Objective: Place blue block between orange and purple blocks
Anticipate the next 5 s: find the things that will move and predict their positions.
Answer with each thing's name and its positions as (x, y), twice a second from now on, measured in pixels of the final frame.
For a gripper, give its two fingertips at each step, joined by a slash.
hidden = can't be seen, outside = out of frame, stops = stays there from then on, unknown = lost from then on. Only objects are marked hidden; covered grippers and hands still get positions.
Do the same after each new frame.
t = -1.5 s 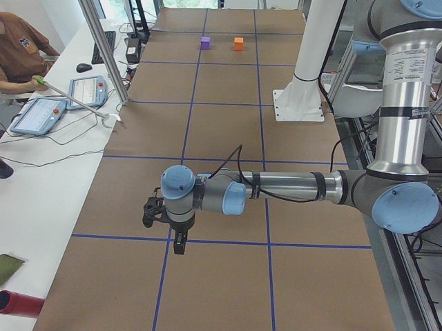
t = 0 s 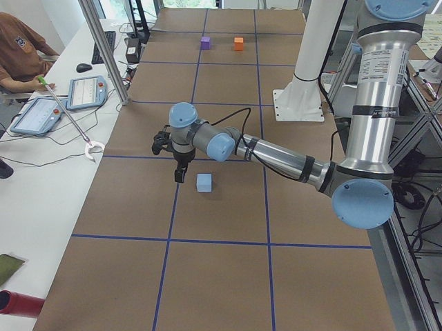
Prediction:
light blue block: (204, 183) (204, 183) (204, 183) (204, 183) (204, 175) (203, 163) (203, 151) (205, 132) (209, 107) (212, 93) (211, 99)
robot's left gripper: (181, 182)/(188, 164) (198, 175)/(200, 159) (203, 182)/(204, 167) (203, 189)/(206, 173) (206, 191)/(208, 178) (207, 185)/(209, 176) (208, 160)/(209, 150) (214, 114)/(213, 107) (218, 95)/(218, 89) (214, 98)/(215, 92) (214, 103)/(214, 97)
robot's right gripper: (217, 7)/(217, 3) (217, 6)/(216, 2) (216, 6)/(216, 2) (216, 7)/(216, 3) (216, 7)/(216, 3) (217, 7)/(216, 3) (217, 7)/(217, 3) (217, 7)/(217, 4) (214, 6)/(214, 2) (209, 4)/(210, 1) outside

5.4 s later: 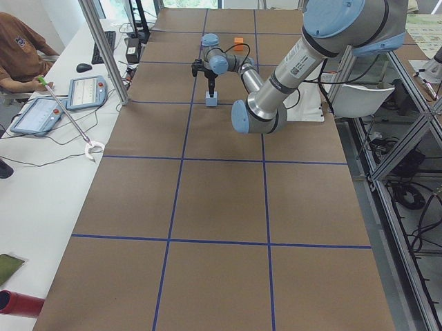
light blue block: (211, 99) hidden hidden hidden hidden (211, 99) (211, 97) (211, 95) (211, 87) (211, 51) (213, 41)
robot's left gripper: (212, 98)/(213, 88) (203, 97)/(203, 85) (195, 118)/(195, 104) (188, 141)/(191, 125) (185, 154)/(189, 138) (184, 156)/(189, 139) (185, 157)/(189, 140) (185, 157)/(189, 141) (187, 161)/(191, 144) (187, 165)/(191, 148) (185, 166)/(189, 149)
robot's right gripper: outside (209, 15)/(212, 11) (209, 44)/(212, 37) (207, 74)/(208, 65) (209, 91)/(209, 82) (210, 98)/(210, 89) (209, 101)/(209, 91) (209, 102)/(210, 95) (210, 91)/(210, 86) (209, 53)/(210, 49) (210, 30)/(209, 25)

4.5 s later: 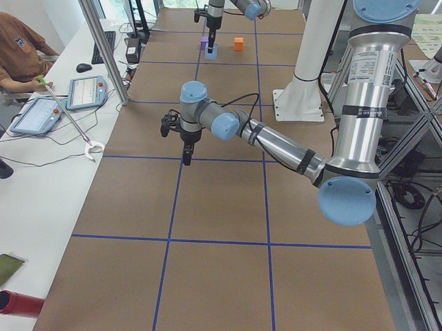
light blue block: (211, 52) (213, 41) (216, 31) (218, 29) (219, 36) (221, 42) (222, 43) stops
robot's left gripper: (187, 165)/(191, 148) (185, 166)/(189, 149) (185, 166)/(189, 150) (185, 169)/(189, 152) (187, 193)/(195, 175) (187, 211)/(196, 193) (187, 215)/(196, 196) (186, 215)/(195, 196) (184, 225)/(195, 206) (189, 248)/(200, 227) (195, 254)/(206, 231)
robot's right gripper: (210, 55)/(210, 51) (209, 31)/(209, 26) (216, 24)/(215, 19) (214, 30)/(214, 26) (216, 35)/(216, 30) (219, 44)/(219, 40) (221, 45)/(221, 41) (221, 44)/(221, 38) (219, 28)/(220, 23) (225, 14)/(224, 9) (227, 11)/(227, 7)

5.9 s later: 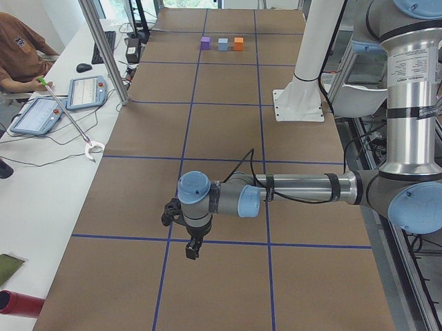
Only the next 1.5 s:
robot's left gripper: (196, 255)/(206, 232) (194, 253)/(205, 230) (195, 246)/(205, 223) (195, 246)/(205, 223)

